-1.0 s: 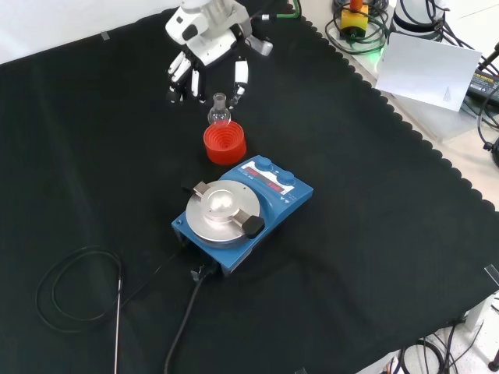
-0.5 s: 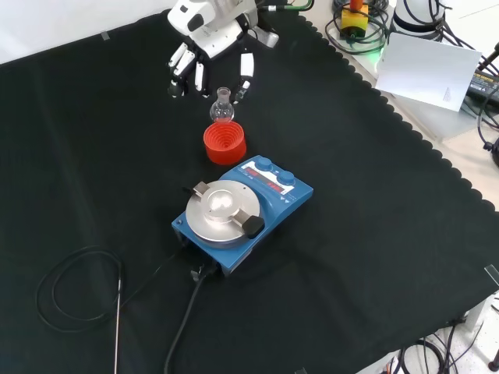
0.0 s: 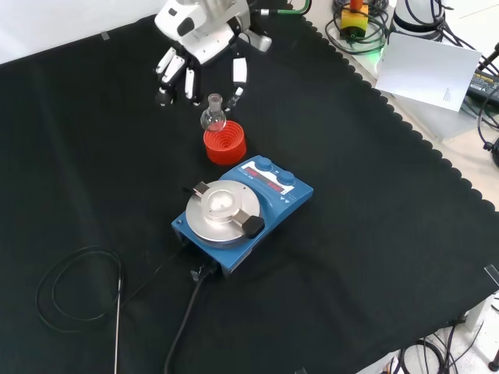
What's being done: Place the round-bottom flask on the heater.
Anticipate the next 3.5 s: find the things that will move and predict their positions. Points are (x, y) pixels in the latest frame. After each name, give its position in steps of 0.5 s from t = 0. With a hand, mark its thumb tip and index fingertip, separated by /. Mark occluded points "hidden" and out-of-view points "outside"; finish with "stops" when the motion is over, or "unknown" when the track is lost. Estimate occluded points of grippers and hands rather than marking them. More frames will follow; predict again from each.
clear glass round-bottom flask: (214, 116) (208, 146) (216, 172) (219, 178) (219, 187) (221, 190) (219, 194) (217, 196)
white five-fingered robot hand: (225, 110)/(200, 104) (221, 139)/(193, 137) (229, 165)/(202, 167) (232, 170)/(205, 174) (232, 176)/(205, 183) (232, 178)/(207, 186) (230, 177)/(193, 188) (228, 177)/(184, 189)

